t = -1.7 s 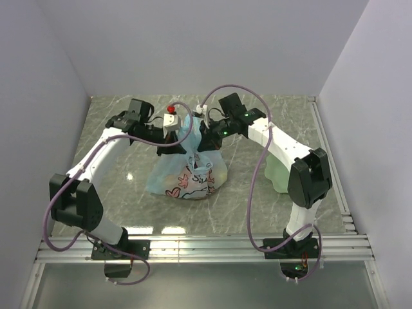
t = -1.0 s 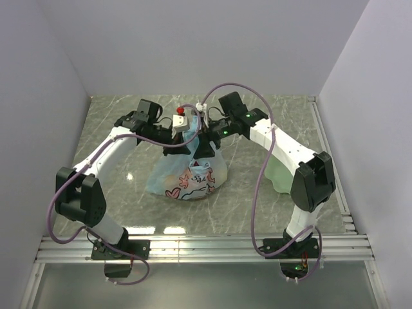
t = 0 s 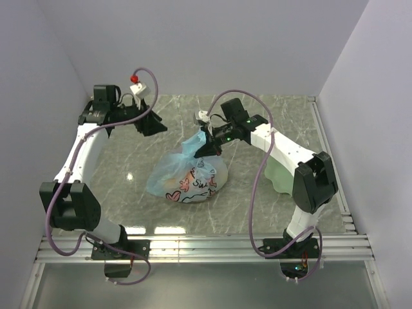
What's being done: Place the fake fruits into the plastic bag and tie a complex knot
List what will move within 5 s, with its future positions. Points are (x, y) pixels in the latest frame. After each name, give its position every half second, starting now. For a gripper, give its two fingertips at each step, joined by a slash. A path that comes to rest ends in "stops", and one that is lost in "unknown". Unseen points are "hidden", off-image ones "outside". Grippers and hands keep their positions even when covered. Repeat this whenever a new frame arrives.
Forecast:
blue printed plastic bag of fruits: (189, 174) (189, 174) (189, 175) (189, 176) (189, 176) (189, 174) (189, 171) (189, 171) (201, 169) (199, 168) (197, 165)
robot's left gripper: (162, 120)/(168, 128) (178, 119)/(185, 118) (187, 120)/(192, 119) (196, 125)/(199, 126) (195, 128)/(199, 130) (196, 129)/(196, 129) (171, 131)/(171, 131) (188, 160)/(188, 160) (198, 155)/(198, 155) (203, 157)/(204, 158) (174, 116)/(181, 119)
robot's right gripper: (194, 156)/(194, 156) (192, 159)/(192, 159) (194, 163)/(194, 163) (194, 164)/(194, 164) (194, 164)/(194, 164) (195, 162)/(195, 162) (193, 153)/(193, 153) (193, 147)/(193, 147) (220, 158)/(220, 158) (209, 150)/(209, 150) (205, 146)/(205, 146)

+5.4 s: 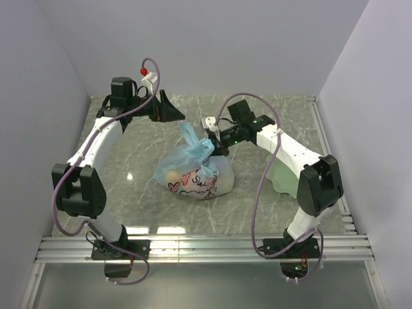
blue printed plastic bag of fruits: (194, 169) (194, 170) (194, 169) (195, 168) (196, 171) (197, 174) (197, 174) (197, 173) (200, 173) (202, 169) (203, 173)
robot's left gripper: (176, 116)/(185, 117) (182, 125)/(188, 124) (185, 129)/(187, 129) (177, 132)/(177, 132) (202, 161)/(202, 161) (205, 168)/(205, 168) (206, 166)/(206, 166) (208, 162)/(208, 162) (214, 155)/(214, 155) (215, 156)/(215, 156) (216, 160)/(216, 160)
robot's right gripper: (202, 156)/(202, 156) (201, 157)/(201, 157) (200, 155)/(200, 155) (199, 147)/(199, 147) (200, 150)/(200, 150) (210, 153)/(216, 154) (215, 156)/(215, 156) (210, 154)/(210, 154) (208, 161)/(208, 161) (225, 129)/(228, 129) (219, 168)/(226, 170)

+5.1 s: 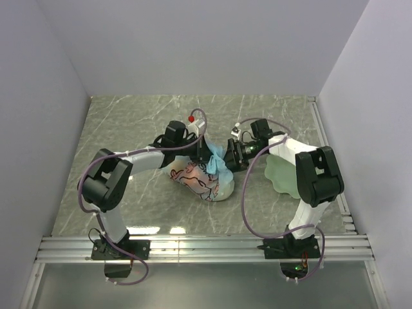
blue printed plastic bag of fruits: (203, 173) (202, 170) (202, 168) (200, 171) (196, 171) (194, 171) (195, 171) (194, 173) stops
robot's left gripper: (217, 160)/(217, 160) (216, 158)/(216, 158) (215, 161)/(215, 161) (215, 160)/(215, 160) (212, 156)/(212, 156) (211, 166)/(211, 166) (211, 167)/(211, 167) (213, 165)/(213, 165) (212, 163)/(212, 163) (211, 157)/(211, 157) (215, 160)/(215, 160)
robot's right gripper: (218, 169)/(225, 173) (209, 167)/(214, 172) (225, 148)/(227, 147) (212, 170)/(220, 168) (191, 165)/(197, 164) (219, 171)/(226, 166) (217, 158)/(221, 157) (200, 164)/(206, 163) (197, 162)/(202, 162) (199, 167)/(204, 165) (196, 164)/(202, 163)

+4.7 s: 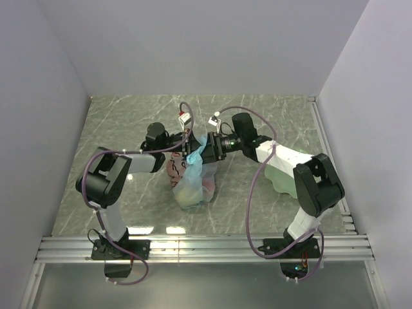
robot's left gripper: (213, 157)/(213, 157) (215, 161)/(215, 161) (214, 164)/(214, 164) stops
robot's right gripper: (195, 163)/(199, 162) (202, 163)/(208, 160) (196, 158)/(202, 157) (212, 158)/(219, 155) (213, 158)/(215, 158) (205, 152)/(207, 153) (211, 159)/(215, 159) (213, 163)/(214, 162) stops

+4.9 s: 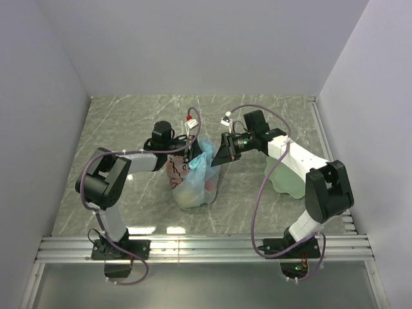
robot's left gripper: (213, 165)/(213, 165) (185, 146)/(187, 148) (174, 147)/(179, 164) (189, 157)/(191, 173) (195, 163)/(195, 166) (172, 158)/(172, 158) (152, 168)/(152, 168) (149, 143)/(161, 157) (147, 146)/(158, 159) (155, 157)/(161, 175) (165, 169)/(165, 169)
robot's right gripper: (211, 164)/(212, 164) (213, 162)/(213, 162) (213, 161)/(213, 161) (213, 162)/(213, 162) (213, 162)/(213, 162) (224, 158)/(224, 158) (241, 158)/(241, 158) (223, 160)/(230, 150) (212, 173)/(213, 158) (213, 166)/(213, 164) (214, 165)/(214, 165)

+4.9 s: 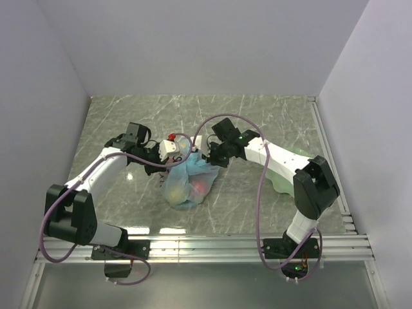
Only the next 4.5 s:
blue printed plastic bag of fruits: (187, 173) (187, 165) (187, 164) (189, 162) (189, 160) (189, 166) (189, 167) (196, 165) (211, 165) (218, 165)
robot's left gripper: (166, 170)/(166, 170) (151, 160)/(151, 160) (149, 160)/(149, 160) (149, 160)/(149, 160) (148, 166)/(148, 166) (147, 167)/(147, 167) (144, 167)/(144, 167) (139, 167)/(142, 169) (118, 137)/(134, 144) (136, 119)/(154, 120)
robot's right gripper: (213, 164)/(213, 164) (223, 151)/(223, 151) (229, 154)/(229, 154) (232, 155)/(232, 155) (233, 159)/(233, 159) (236, 158)/(236, 158) (237, 160)/(237, 160) (243, 159)/(244, 159) (254, 152)/(266, 142) (242, 123)/(257, 119)

